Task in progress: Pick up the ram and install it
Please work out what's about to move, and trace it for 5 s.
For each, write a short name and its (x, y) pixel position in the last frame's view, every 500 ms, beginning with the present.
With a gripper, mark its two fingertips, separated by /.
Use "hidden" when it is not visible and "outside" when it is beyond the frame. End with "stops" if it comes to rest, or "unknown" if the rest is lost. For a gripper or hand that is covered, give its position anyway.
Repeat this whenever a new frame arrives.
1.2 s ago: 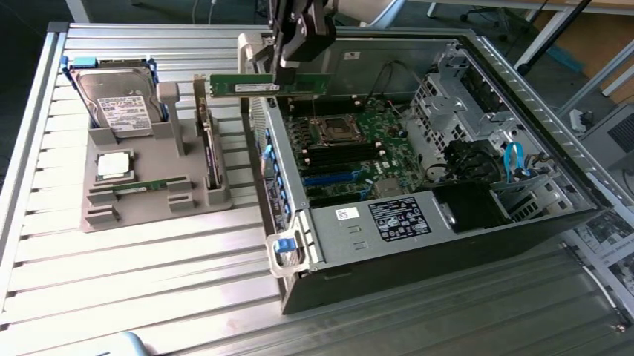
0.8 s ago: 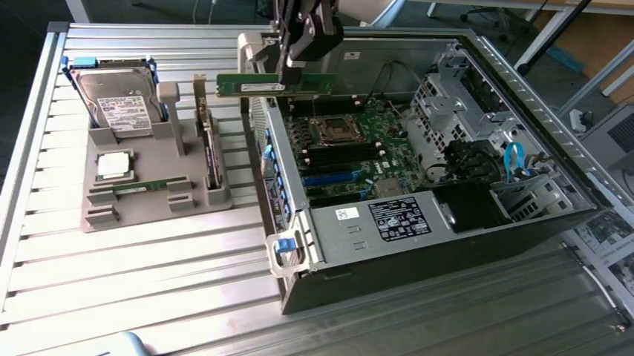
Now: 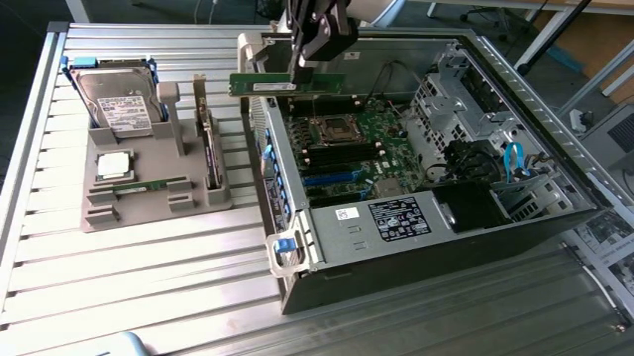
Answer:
green RAM stick: (287, 84) (293, 84) (298, 84) (303, 84) (309, 84) (315, 83) (320, 83) (327, 83) (333, 82) (339, 82) (346, 82)
gripper: (296, 76)/(297, 77) (301, 75)/(302, 77) (306, 75)/(307, 77) (311, 75)/(312, 76) (316, 75)/(317, 76) (321, 75)/(322, 76) (327, 74)/(328, 76) (333, 74)/(334, 75) (340, 74)/(341, 75) (348, 74)/(349, 75) (354, 73)/(355, 75)

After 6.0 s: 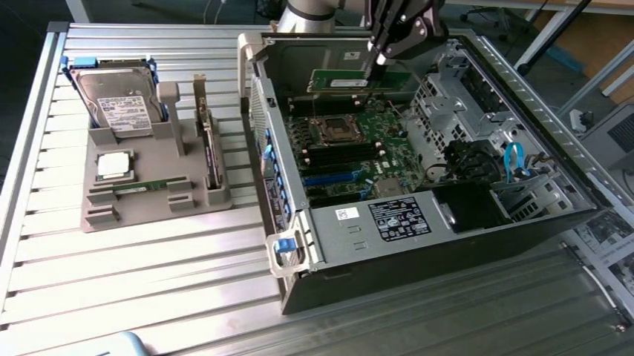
green RAM stick: (360, 81) (365, 81) (371, 81) (375, 80) (380, 80) (385, 80) (390, 80) (394, 79) (399, 79) (404, 79) (408, 79)
gripper: (367, 73)/(368, 74) (372, 73)/(373, 74) (378, 72)/(379, 74) (383, 72)/(383, 74) (387, 72)/(388, 73) (391, 72)/(392, 73) (396, 72)/(397, 73) (401, 71)/(402, 73) (406, 71)/(407, 72) (410, 71)/(411, 72) (414, 71)/(415, 72)

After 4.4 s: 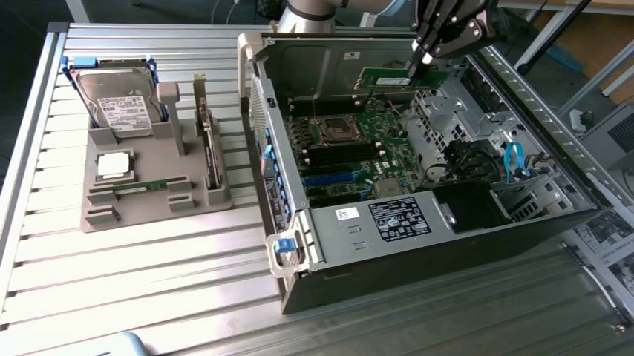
green RAM stick: (403, 79) (407, 79) (411, 79) (416, 78) (419, 78) (422, 78) (425, 79) (427, 79) (430, 79) stops
gripper: (409, 71)/(410, 72) (413, 71)/(414, 72) (417, 71)/(418, 72) (420, 71)/(421, 72) (425, 70)/(426, 72) (429, 70)/(430, 72) (432, 70)/(434, 71) (434, 70)/(435, 71) (436, 70)/(437, 72) (442, 71)/(443, 72) (443, 71)/(443, 72)

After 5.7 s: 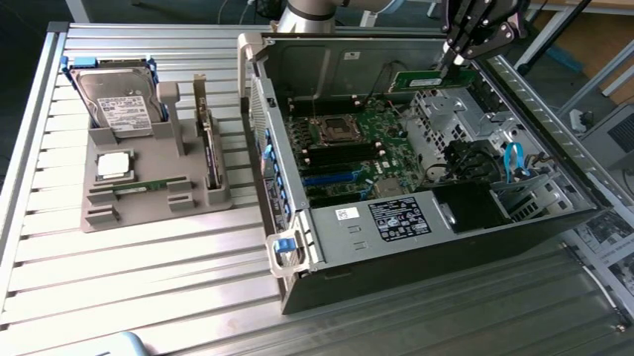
green RAM stick: (434, 80) (428, 80) (423, 81) (418, 82) (415, 85) (412, 88) (409, 91) (407, 94) (405, 96) stops
gripper: (443, 71)/(443, 72) (440, 71)/(441, 72) (432, 70)/(433, 72) (425, 73)/(426, 74) (420, 76)/(421, 77) (417, 80)/(418, 81) (415, 83)/(416, 84) (413, 86)/(414, 87) (412, 89)/(413, 90) stops

